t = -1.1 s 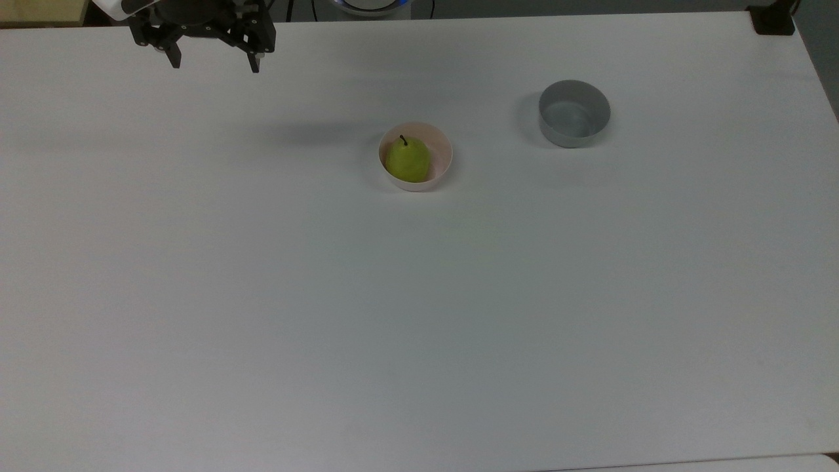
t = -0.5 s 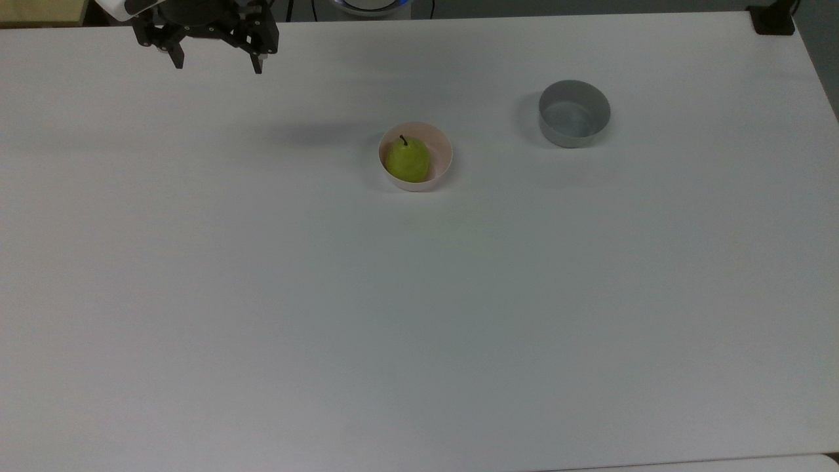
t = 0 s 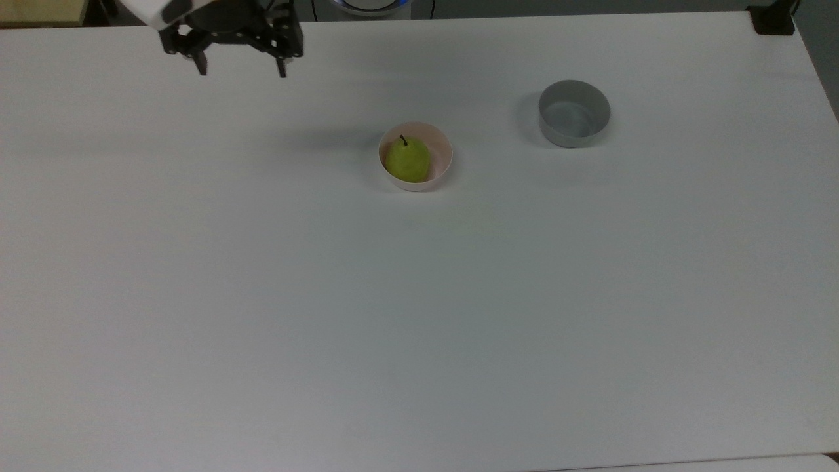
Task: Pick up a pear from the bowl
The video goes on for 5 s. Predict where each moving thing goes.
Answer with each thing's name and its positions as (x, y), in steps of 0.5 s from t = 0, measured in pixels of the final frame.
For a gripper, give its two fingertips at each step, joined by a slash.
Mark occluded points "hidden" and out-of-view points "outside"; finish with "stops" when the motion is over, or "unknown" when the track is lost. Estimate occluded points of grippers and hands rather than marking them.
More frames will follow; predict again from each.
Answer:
green pear: (408, 159) (408, 159) (408, 159) (408, 159) (408, 159) (409, 159) (410, 158) (413, 137) (373, 119) (269, 126) (279, 169)
gripper: (214, 72)/(284, 73) (322, 85)/(390, 75) (372, 98)/(431, 82) (377, 135)/(430, 119) (387, 158)/(435, 141) (390, 160)/(428, 145) (391, 159)/(426, 145) (392, 137)/(429, 121) (352, 116)/(393, 102) (244, 119)/(288, 111) (256, 167)/(297, 158)

